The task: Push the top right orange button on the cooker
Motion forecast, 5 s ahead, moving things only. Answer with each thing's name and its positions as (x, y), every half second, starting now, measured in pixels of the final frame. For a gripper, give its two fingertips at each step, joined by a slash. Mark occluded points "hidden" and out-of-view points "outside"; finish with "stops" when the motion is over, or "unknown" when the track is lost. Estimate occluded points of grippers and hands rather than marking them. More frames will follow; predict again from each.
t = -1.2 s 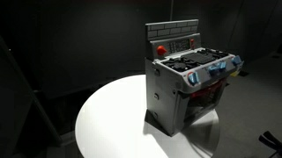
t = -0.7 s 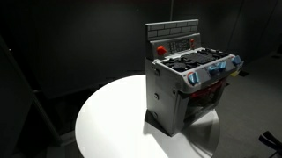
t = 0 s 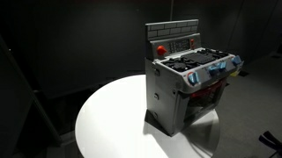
black robot gripper: outside outside (251, 44)/(264, 41) (231, 39)/(245, 37) (217, 39)/(232, 36) (207, 40)/(223, 37) (201, 41)/(217, 38) (197, 42)/(213, 39) (196, 42)/(211, 40) (194, 43)/(210, 40) (200, 43)/(216, 41)

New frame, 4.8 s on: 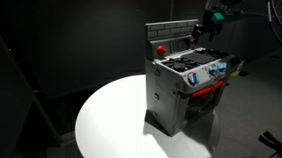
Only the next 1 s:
black robot gripper: (194, 43)/(210, 41) (208, 42)/(225, 41) (236, 44)/(254, 42)

